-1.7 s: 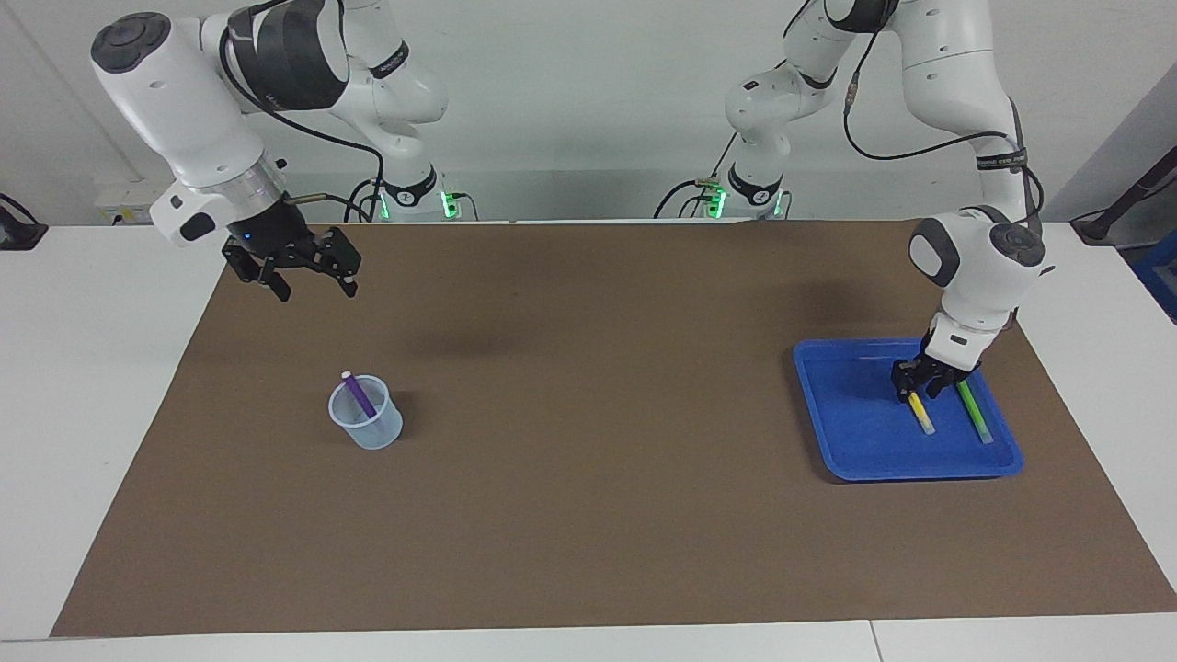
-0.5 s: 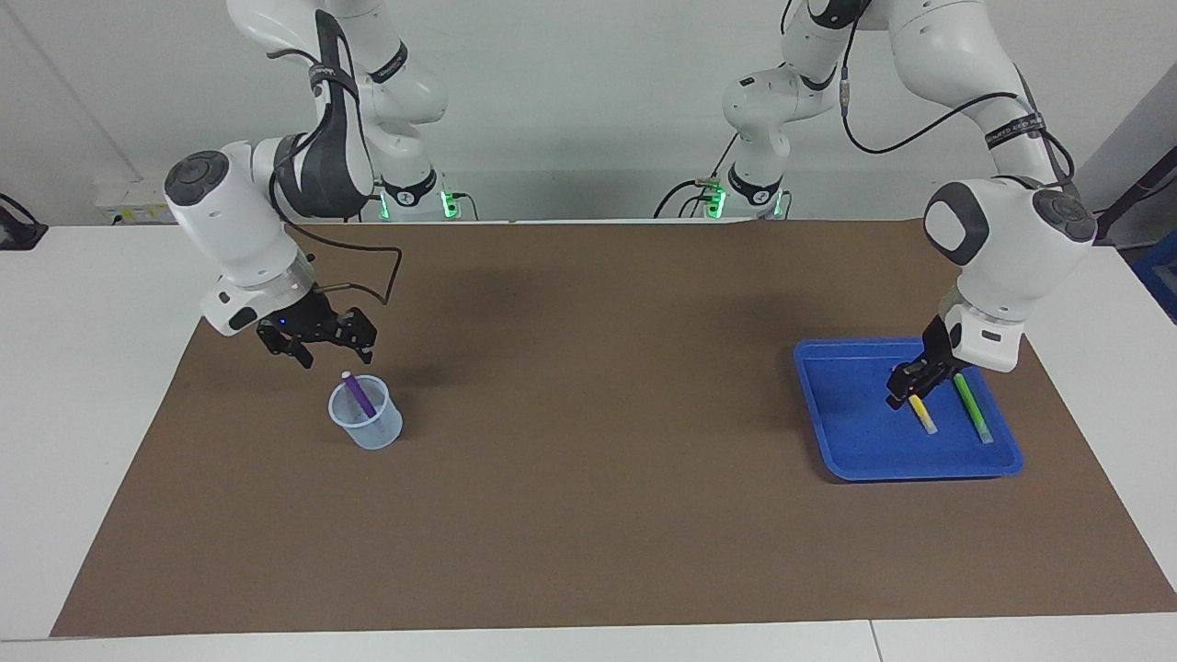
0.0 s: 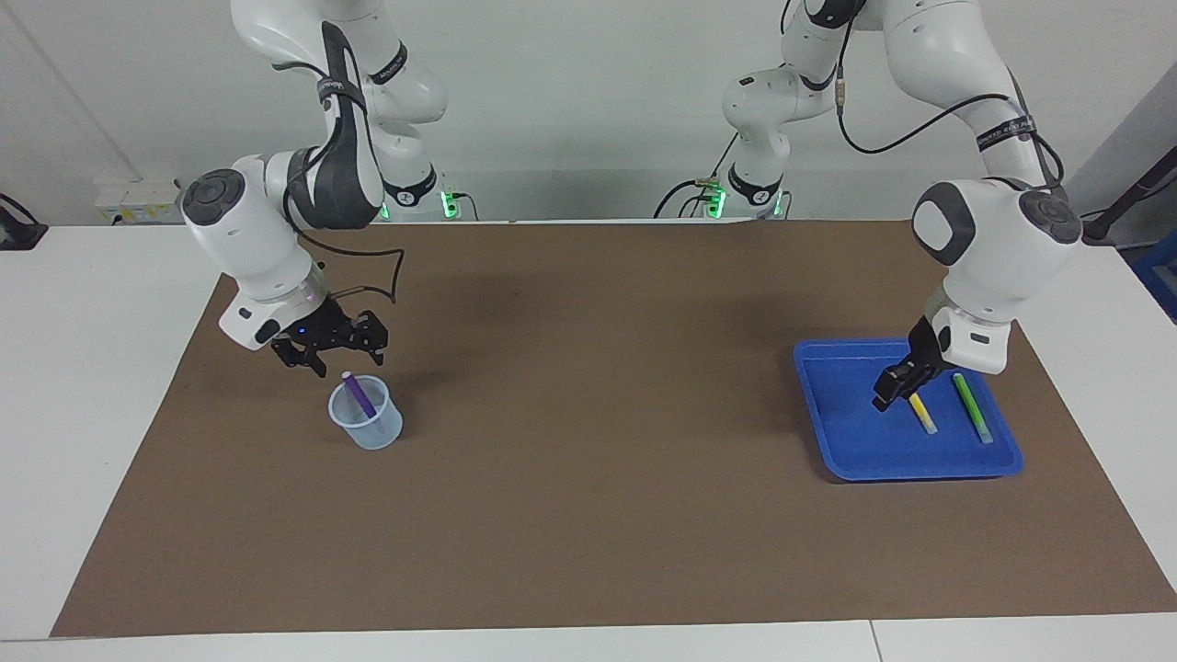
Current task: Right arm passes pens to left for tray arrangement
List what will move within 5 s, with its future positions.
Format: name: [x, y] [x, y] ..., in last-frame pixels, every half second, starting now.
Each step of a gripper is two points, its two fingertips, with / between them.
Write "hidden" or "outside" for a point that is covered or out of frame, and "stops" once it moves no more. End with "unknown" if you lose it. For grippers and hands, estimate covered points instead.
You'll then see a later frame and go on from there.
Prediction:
purple pen: [364, 405] [364, 405] [364, 405] [364, 405] [364, 405] [364, 405] [364, 405] [364, 405] [366, 404] [344, 361] [342, 317]
robot's left gripper: [883, 407]/[905, 396] [799, 410]/[815, 391] [778, 410]/[794, 381] [695, 399]/[710, 362] [684, 401]/[695, 363] [679, 402]/[689, 364] [679, 403]/[686, 365] [673, 404]/[678, 367] [663, 402]/[668, 366] [657, 401]/[662, 364] [638, 394]/[632, 354]
robot's right gripper: [326, 372]/[379, 362] [321, 366]/[373, 341] [302, 365]/[353, 340] [325, 380]/[356, 363] [329, 384]/[356, 370] [342, 385]/[366, 373] [342, 385]/[363, 374] [343, 384]/[360, 375] [345, 382]/[355, 377] [322, 342]/[332, 336] [314, 282]/[325, 276]

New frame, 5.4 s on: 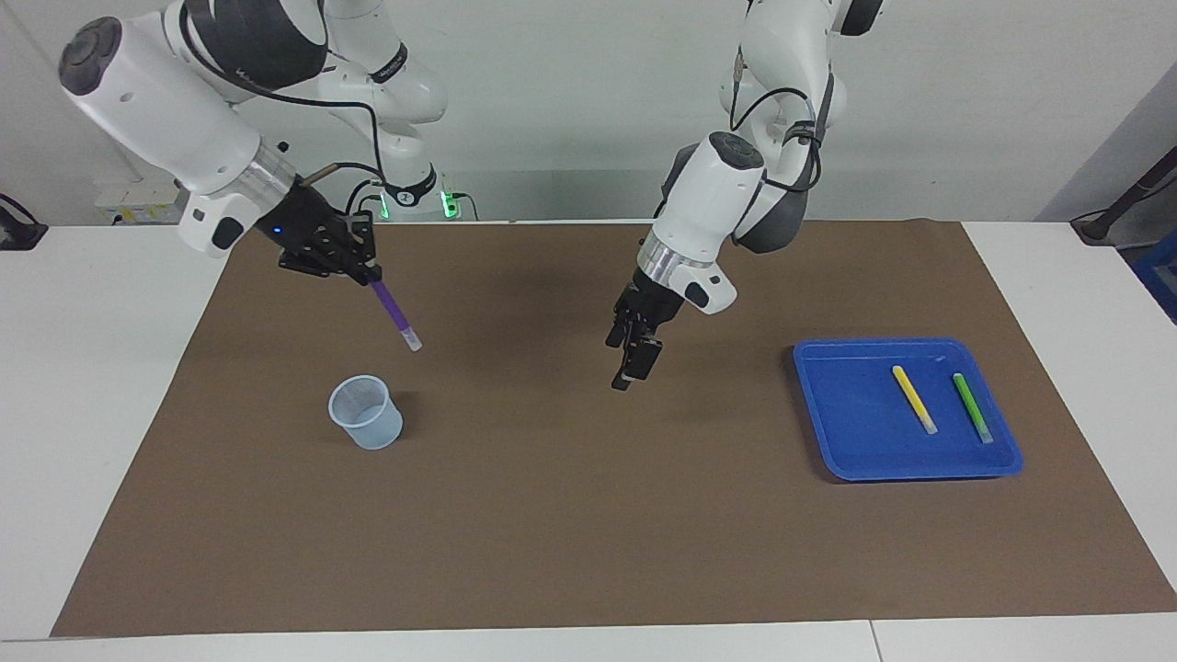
purple pen: [394, 313] [518, 322] [541, 324] [544, 324] [548, 322] [566, 327] [641, 339] [737, 351] [800, 358] [886, 376] [881, 399]
robot's left gripper: [616, 386]/[606, 347] [560, 355]/[552, 316] [536, 339]/[531, 302] [540, 342]/[536, 319] [541, 337]/[540, 329] [560, 346]/[559, 338] [656, 363]/[659, 355] [737, 371]/[742, 364] [838, 377]/[846, 372] [882, 392]/[892, 389] [881, 422]/[891, 419]
robot's right gripper: [399, 281]/[409, 277] [498, 288]/[507, 287] [525, 288]/[534, 288] [525, 288]/[534, 288] [525, 290]/[533, 289] [509, 289]/[543, 288] [421, 306]/[473, 303] [276, 296]/[338, 292] [256, 281]/[319, 276] stops

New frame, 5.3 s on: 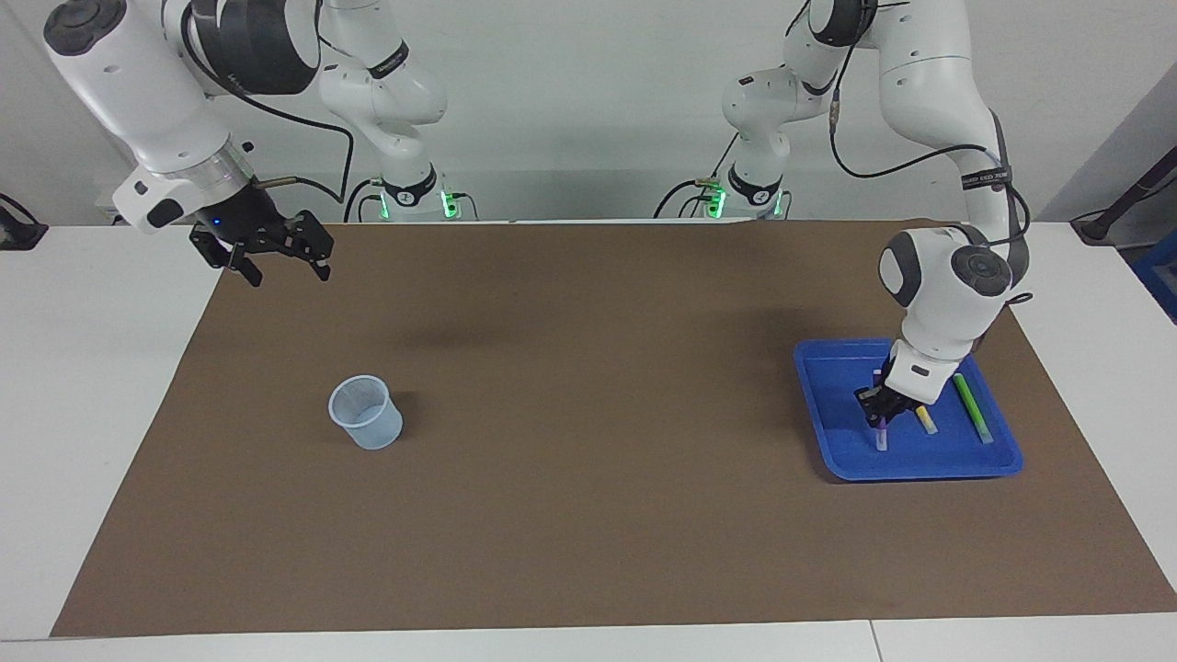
robot's left gripper: [874, 425]/[883, 423] [857, 422]/[879, 418] [855, 419]/[903, 410] [866, 411]/[918, 402] [881, 376]/[936, 366] [879, 354]/[936, 344] [883, 314]/[943, 303] [872, 269]/[931, 260] [856, 261]/[914, 252] [826, 251]/[883, 248] [829, 248]/[887, 245]

